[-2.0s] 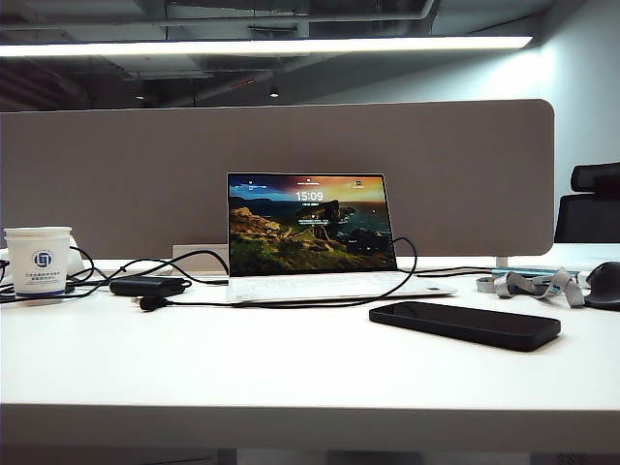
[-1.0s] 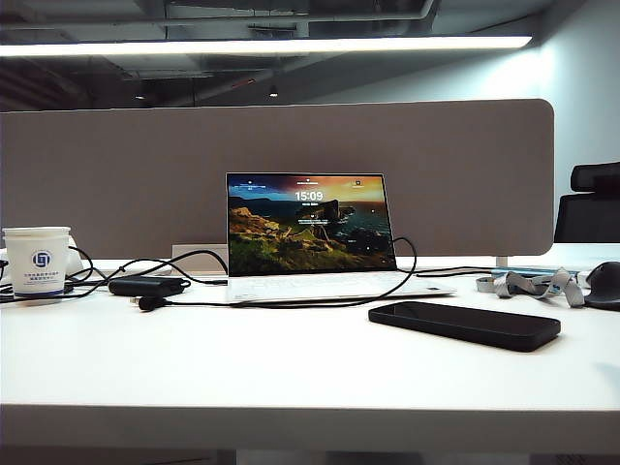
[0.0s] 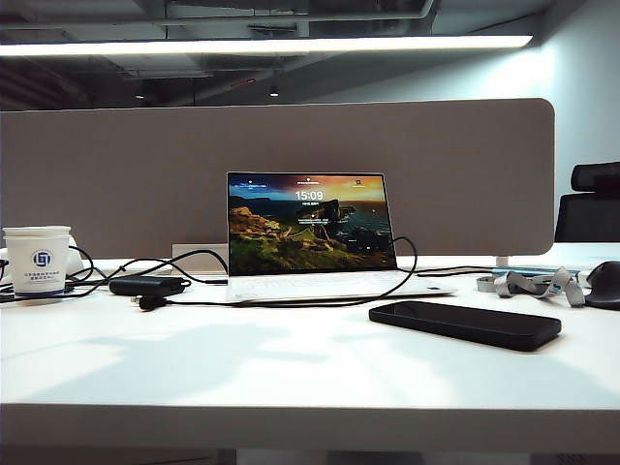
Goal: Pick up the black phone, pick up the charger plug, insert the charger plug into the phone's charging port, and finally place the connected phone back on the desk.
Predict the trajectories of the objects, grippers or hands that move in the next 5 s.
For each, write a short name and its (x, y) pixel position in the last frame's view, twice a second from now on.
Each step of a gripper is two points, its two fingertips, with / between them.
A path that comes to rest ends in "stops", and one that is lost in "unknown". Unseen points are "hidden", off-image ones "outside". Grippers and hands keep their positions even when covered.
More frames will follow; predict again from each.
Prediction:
robot's left gripper: outside (177, 43)/(180, 41) (250, 193)/(298, 136) (362, 300)/(414, 228) (380, 328)/(428, 257) (411, 303)/(450, 228) (403, 321)/(442, 246) (393, 323)/(437, 253) (425, 323)/(466, 249) (437, 317)/(477, 240) (449, 316)/(489, 236)
robot's right gripper: outside (543, 59)/(545, 60) (519, 210)/(540, 218) (491, 254)/(517, 268) (501, 277)/(503, 278) (495, 311)/(498, 312) (501, 313)/(503, 314) (500, 313)/(503, 314) (503, 318)/(505, 318) (497, 315)/(500, 316) (500, 313)/(502, 314)

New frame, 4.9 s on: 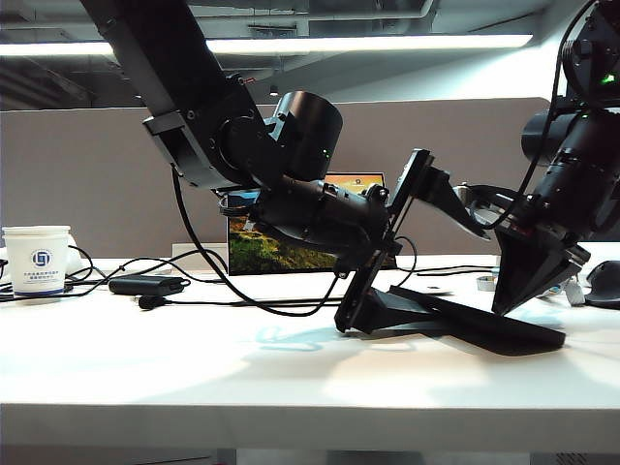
black phone: (476, 320) (469, 320) (466, 321) (465, 321) (461, 319) (459, 318) (461, 309) (469, 297) (473, 299) (465, 219) (451, 90)
robot's left gripper: (448, 315)/(488, 236) (436, 320)/(479, 244) (434, 320)/(476, 245) (436, 319)/(477, 248) (439, 320)/(480, 248) (442, 320)/(483, 247) (446, 317)/(482, 252) (460, 294)/(466, 282) (461, 291)/(465, 286) (458, 248)/(462, 243) (447, 77)/(451, 73)
robot's right gripper: (496, 313)/(498, 313) (502, 314)/(503, 315) (511, 319)/(512, 320) (496, 314)/(497, 315) (490, 321)/(491, 322) (485, 322)/(487, 323) (488, 324)/(489, 324) (490, 323)/(491, 324) (491, 322)/(492, 323) (519, 238)/(520, 238) (516, 156)/(517, 156)

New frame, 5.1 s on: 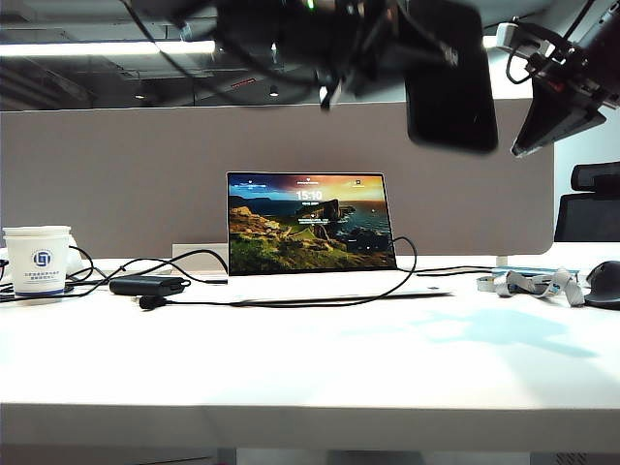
black phone: (449, 75) (407, 61) (334, 53) (293, 50) (290, 42) (288, 36) stops
charger plug with black cable: (149, 302) (149, 302) (149, 302) (149, 302) (149, 302) (149, 302) (167, 302) (199, 304) (215, 306) (224, 307) (266, 303)
robot's left gripper: (445, 60)/(449, 55) (408, 32)/(412, 29) (314, 38)/(318, 36) (297, 29)/(301, 27) (295, 24)/(298, 22) (294, 14)/(297, 11) stops
robot's right gripper: (515, 153)/(516, 153) (478, 140)/(479, 141) (433, 164)/(435, 165) (403, 213)/(432, 230) (400, 242)/(428, 260) (400, 256)/(428, 276) (408, 262)/(410, 264) (452, 210)/(454, 211) (476, 202)/(478, 204) (459, 195)/(461, 197) (511, 225)/(513, 225)

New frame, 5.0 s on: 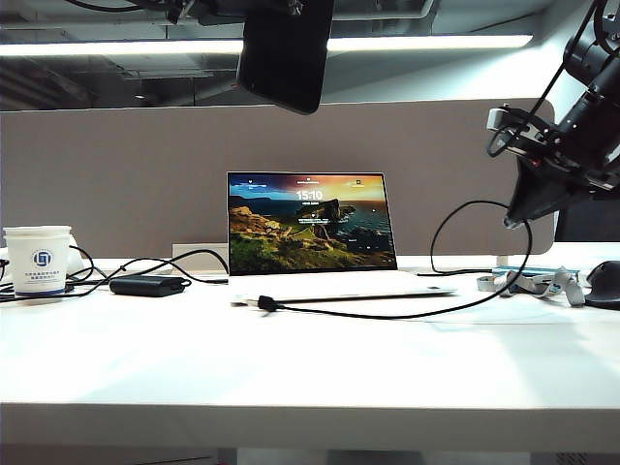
black phone: (287, 33) (287, 33) (287, 33) (287, 33) (287, 33) (287, 33) (281, 22) (274, 9) (269, 3) stops
charger plug with black cable: (263, 303) (294, 304) (306, 302) (310, 300) stops
robot's left gripper: (293, 10)/(296, 7) (293, 10)/(296, 7) (293, 10)/(296, 7) (293, 10)/(296, 7) (293, 10)/(296, 8) (293, 10)/(296, 8) outside outside outside stops
robot's right gripper: (508, 224)/(510, 225) (524, 208)/(527, 208) (522, 185)/(525, 185) (504, 200)/(532, 199) (466, 181)/(494, 183) (377, 165)/(406, 184) (360, 210)/(384, 240) (318, 234)/(335, 270) (291, 245)/(315, 280) (292, 253)/(321, 281) (289, 264)/(325, 284)

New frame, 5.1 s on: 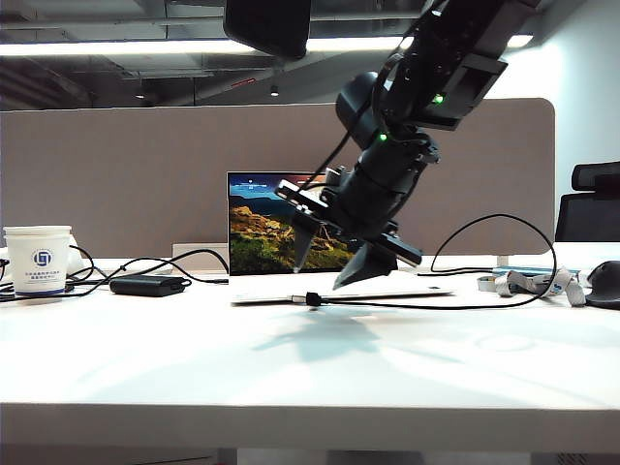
charger plug with black cable: (310, 299) (310, 299) (310, 299) (307, 300) (343, 268) (399, 278) (398, 311) (399, 322) (394, 320) stops
robot's right gripper: (296, 268)/(332, 287) (297, 283)/(334, 301) (299, 293)/(328, 305) (316, 303)/(319, 304) (346, 256)/(348, 257) (410, 275)/(411, 275) (413, 317)/(413, 315) (419, 301)/(418, 290) (398, 233)/(433, 245) (383, 248)/(417, 269) (360, 288)/(393, 309)

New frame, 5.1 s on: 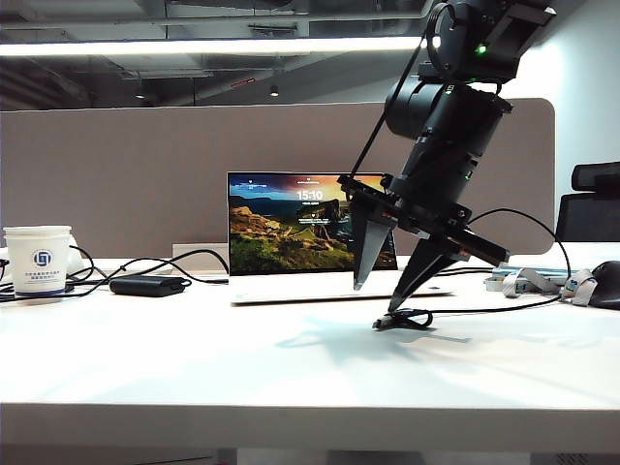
robot's right gripper: (359, 290)/(393, 312) (377, 307)/(412, 326) (357, 302)/(389, 323) (338, 230)/(367, 250) (369, 274)/(403, 290) (363, 289)/(395, 306) (362, 304)/(394, 321) (363, 309)/(391, 325) (369, 312)/(393, 325) (380, 319)/(385, 322) (380, 279)/(385, 282)

